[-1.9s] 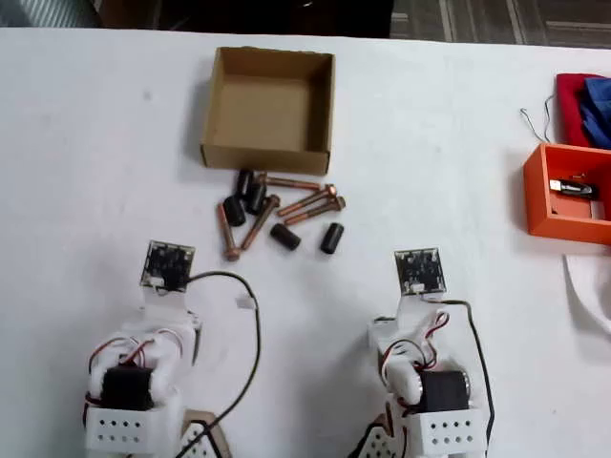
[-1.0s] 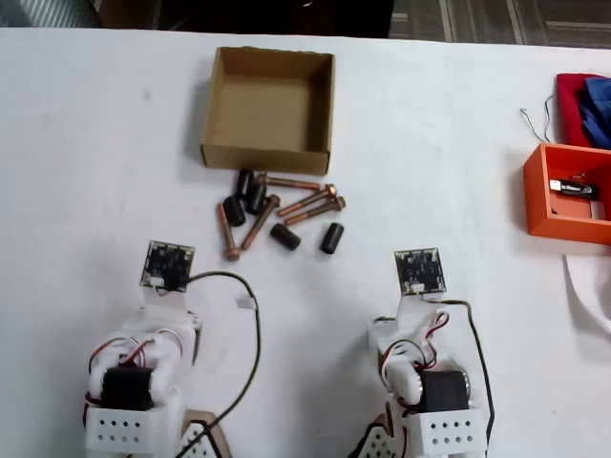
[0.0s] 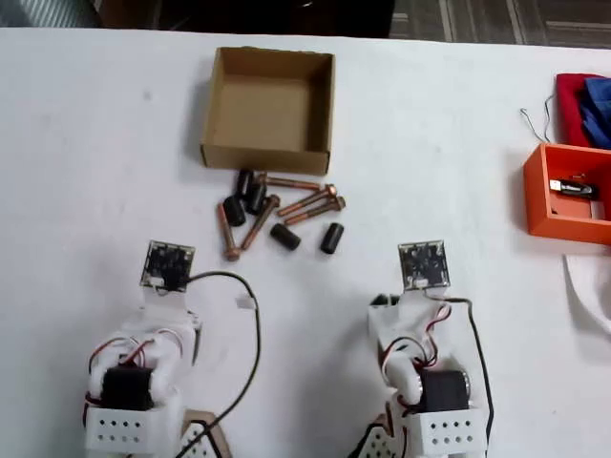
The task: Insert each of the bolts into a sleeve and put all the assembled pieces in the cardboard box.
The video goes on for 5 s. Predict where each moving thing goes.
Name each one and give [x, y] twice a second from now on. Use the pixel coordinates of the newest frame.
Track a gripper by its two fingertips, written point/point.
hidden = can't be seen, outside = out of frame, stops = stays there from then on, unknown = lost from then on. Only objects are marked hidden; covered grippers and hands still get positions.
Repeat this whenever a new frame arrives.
right gripper: [383, 295]/[394, 295] [414, 243]/[444, 244] [477, 173]/[534, 171] [402, 134]/[453, 128] [330, 202]/[365, 195] [321, 218]/[355, 210] [316, 227]/[349, 220] [314, 232]/[347, 225] [319, 234]/[350, 228] [321, 235]/[346, 233] [320, 239]/[342, 236]

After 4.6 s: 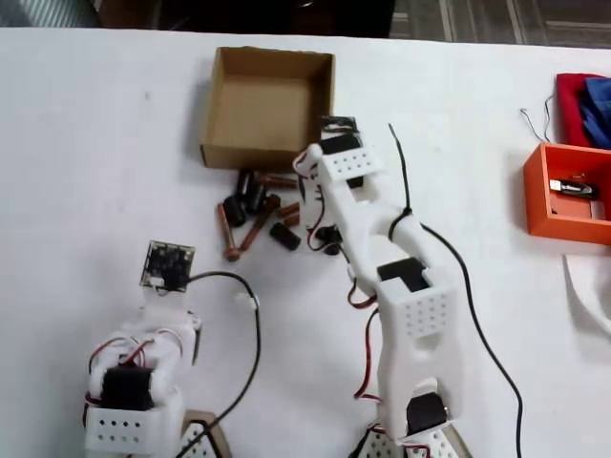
black sleeve: [333, 239] [331, 239] [330, 239] [331, 238] [331, 236] hidden [403, 241] stops
left gripper: [178, 331]/[193, 333] [178, 331]/[193, 333] [178, 331]/[193, 333] [178, 331]/[193, 333] [178, 331]/[193, 333] [173, 329]/[189, 331] [152, 316]/[170, 319] [127, 264]/[153, 265] [100, 202]/[136, 201] [123, 203]/[159, 203] [159, 219]/[192, 221]
right gripper: [322, 236]/[345, 234] [319, 240]/[342, 237] [319, 242]/[340, 238] [320, 240]/[340, 236] [337, 232]/[358, 227] [372, 224]/[397, 217] [388, 246]/[413, 239] [391, 251]/[416, 243] stops

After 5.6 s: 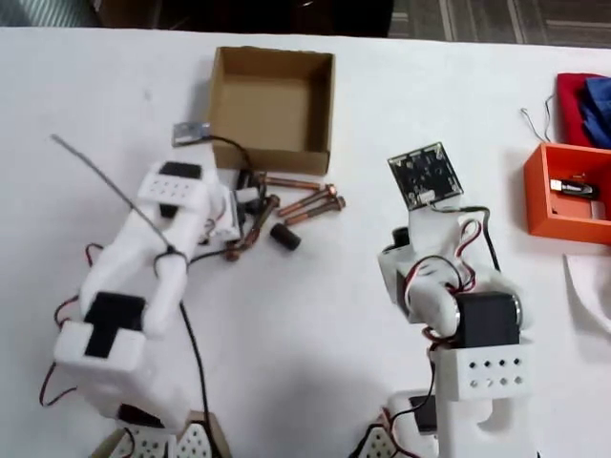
copper bolt: [228, 233] [219, 239] [210, 245] hidden [178, 251] [177, 240] [176, 229] [176, 224] stops
left gripper: [202, 238]/[232, 243] [201, 244]/[223, 248] [200, 251]/[215, 253] [169, 225]/[179, 236] [155, 246]/[158, 260] [151, 227]/[159, 242] [148, 209]/[159, 223] [146, 221]/[180, 230] [141, 244]/[175, 255] [160, 241]/[189, 229] [160, 238]/[179, 221]

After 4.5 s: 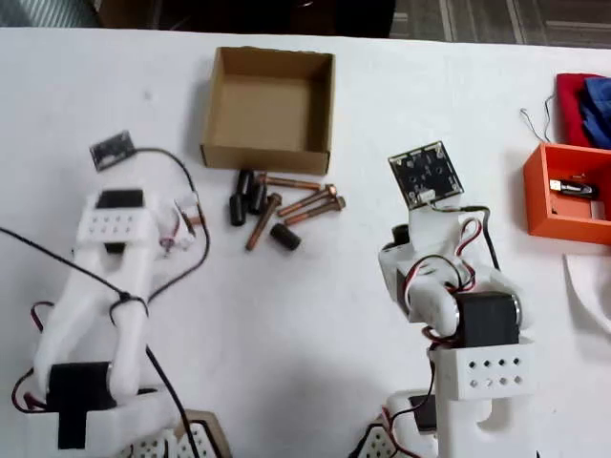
black sleeve: [404, 239] [403, 239] [401, 239] [401, 236] [401, 216] [399, 169] [384, 145] [375, 141] [375, 141] [375, 141] [373, 149]
copper bolt: [176, 224] [176, 223] [176, 221] [178, 225] [187, 237] [186, 253] [187, 258] [188, 258] [188, 258] [188, 255] [178, 210]
left gripper: [160, 241]/[189, 229] [160, 238]/[179, 221] [160, 234]/[169, 213] [164, 228]/[171, 217] [180, 228]/[197, 229] [181, 239]/[201, 243] [180, 245]/[206, 253] [178, 240]/[210, 248] [180, 239]/[209, 247] [183, 237]/[203, 243] [172, 197]/[190, 200]
right gripper: [392, 248]/[417, 240] [391, 248]/[416, 240] [390, 247]/[415, 240] [390, 244]/[414, 237] [389, 221]/[414, 216] [386, 171]/[411, 168] [371, 148]/[397, 144] [362, 145]/[388, 140] [362, 145]/[388, 140] [362, 145]/[388, 140] [359, 151]/[384, 147]

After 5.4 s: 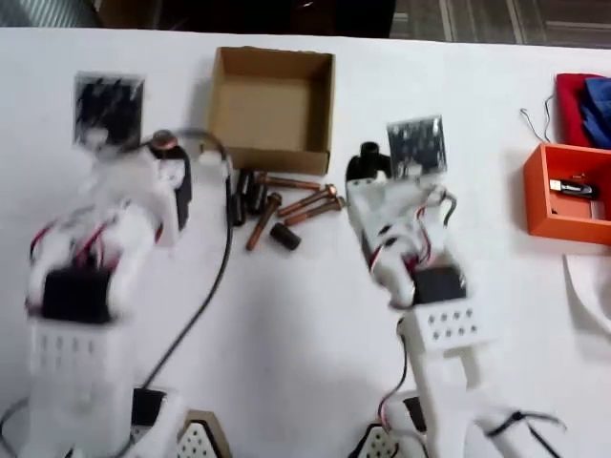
black sleeve: [369, 158] [355, 161] [341, 163] [337, 159] hidden hidden hidden hidden hidden hidden [346, 176]
copper bolt: [166, 154] [147, 165] [187, 149] [250, 119] [291, 107] [315, 109] [334, 114] [333, 130] [332, 147] [333, 160] [346, 169]
left gripper: [155, 146]/[176, 147] [131, 158]/[154, 160] [162, 141]/[186, 137] [225, 103]/[250, 100] [268, 86]/[294, 84] [295, 85]/[320, 85] [316, 89]/[341, 90] [316, 112]/[341, 114] [317, 135]/[341, 139] [312, 151]/[338, 157] [194, 77]/[227, 95]
right gripper: [355, 158]/[380, 156] [342, 159]/[366, 155] [327, 160]/[351, 156] [323, 156]/[347, 151] [323, 154]/[348, 149] [323, 154]/[348, 149] [323, 154]/[348, 149] [323, 155]/[348, 150] [322, 155]/[347, 151] [323, 156]/[347, 151] [333, 169]/[358, 164]

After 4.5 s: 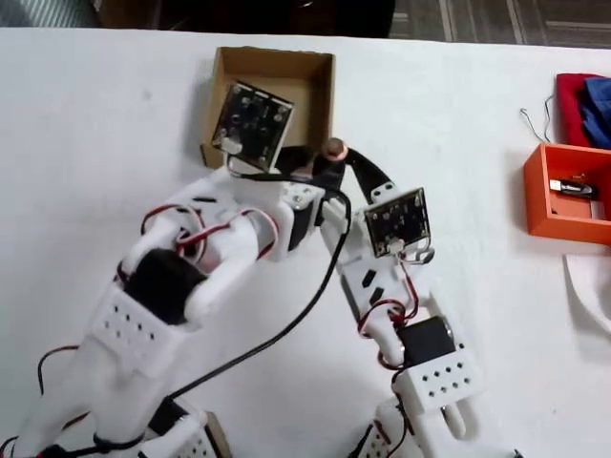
black sleeve: hidden [346, 176] [350, 116] hidden hidden hidden hidden hidden hidden hidden hidden
copper bolt: [333, 160] [346, 169] [350, 116] [323, 98] [301, 87] [301, 100] [302, 114] [301, 122] [301, 122] [297, 120] [294, 127]
left gripper: [312, 151]/[338, 157] [194, 77]/[227, 95] [112, 224]/[144, 220] [119, 230]/[152, 226] [124, 235]/[158, 231] stops
right gripper: [323, 156]/[347, 151] [333, 169]/[358, 164] [340, 118]/[362, 114] [313, 101]/[334, 98] [291, 89]/[312, 87] [292, 103]/[312, 100] [292, 116]/[312, 113] [292, 124]/[312, 121] [291, 124]/[312, 121] [288, 122]/[309, 119] [284, 129]/[305, 126]

